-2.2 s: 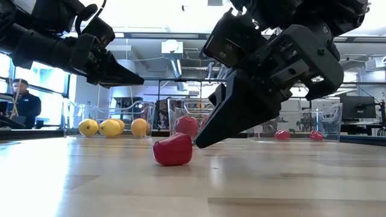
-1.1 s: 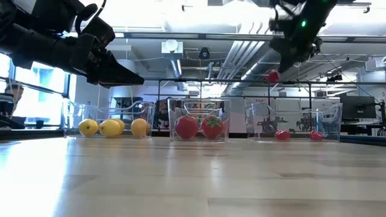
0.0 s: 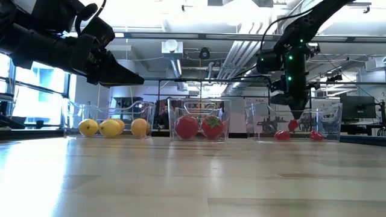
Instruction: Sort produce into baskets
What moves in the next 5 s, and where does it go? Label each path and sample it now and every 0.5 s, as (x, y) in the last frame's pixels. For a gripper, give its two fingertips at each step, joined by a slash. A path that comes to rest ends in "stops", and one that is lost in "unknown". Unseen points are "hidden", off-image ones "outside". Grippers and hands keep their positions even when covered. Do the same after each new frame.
small red cherry: (293, 125) (301, 130) (308, 135) stops
robot's right gripper: (297, 119)/(297, 119) (304, 113)/(307, 111) (307, 81)/(310, 81) outside outside outside outside outside outside outside outside

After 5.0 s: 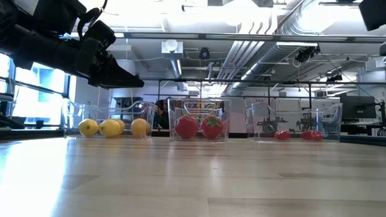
red tomato: hidden hidden hidden hidden (208, 79) (208, 97) (211, 113) (211, 125) stops
robot's right gripper: outside outside outside (311, 77)/(304, 78) (212, 65)/(215, 66) (211, 90)/(214, 91) (212, 105)/(214, 105) (212, 114)/(214, 114) stops

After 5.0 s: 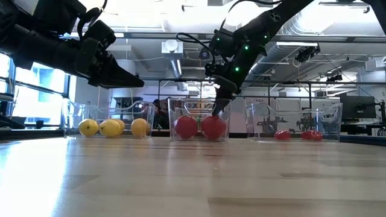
robot's left gripper: (144, 85)/(144, 85) (144, 84)/(144, 84) (144, 85)/(144, 85) (145, 84)/(145, 84) (147, 76)/(147, 76) (138, 68)/(138, 68) (134, 64)/(134, 64) (128, 64)/(128, 64) (120, 69)/(120, 69) (104, 61)/(104, 61) (102, 65)/(102, 65)
robot's right gripper: (213, 114)/(215, 114) (199, 104)/(199, 104) (190, 118)/(190, 118) (188, 100)/(188, 100) (208, 84)/(208, 84) (242, 74)/(242, 74) (267, 76)/(267, 76) (283, 80)/(283, 80) (293, 72)/(293, 72) (294, 67)/(294, 67) (293, 66)/(293, 66)

